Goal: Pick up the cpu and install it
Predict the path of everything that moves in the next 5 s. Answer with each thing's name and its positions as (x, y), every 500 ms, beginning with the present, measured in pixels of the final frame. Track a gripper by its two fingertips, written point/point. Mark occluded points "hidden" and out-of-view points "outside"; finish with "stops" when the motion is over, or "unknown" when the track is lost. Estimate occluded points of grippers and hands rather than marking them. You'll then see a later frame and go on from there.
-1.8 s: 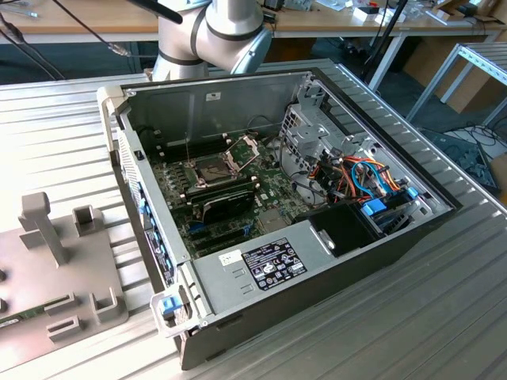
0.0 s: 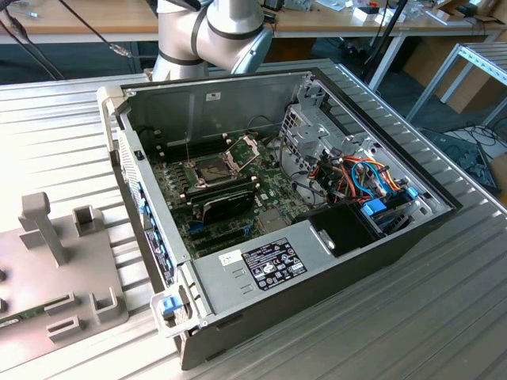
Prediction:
silver square CPU: hidden hidden hidden hidden hidden hidden hidden hidden hidden (12, 196) (27, 192)
gripper: outside outside outside outside outside outside outside (5, 196)/outside (23, 192)/outside (41, 188)/outside (53, 185)/(5, 196)

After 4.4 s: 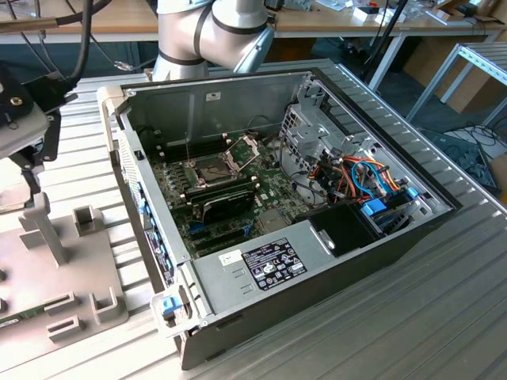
silver square CPU: (9, 196) (24, 193) (39, 189) (54, 185) (68, 182) (81, 179) (93, 176) (105, 173) (117, 171) (130, 168) (142, 165)
gripper: (38, 189)/outside (50, 186)/(1, 197) (66, 182)/(19, 193) (81, 179)/(36, 189) (94, 176)/(50, 186) (106, 173)/(63, 183) (117, 171)/(76, 180) (128, 168)/(88, 177) (140, 166)/(101, 174) (150, 163)/(112, 172) (161, 161)/(124, 169)

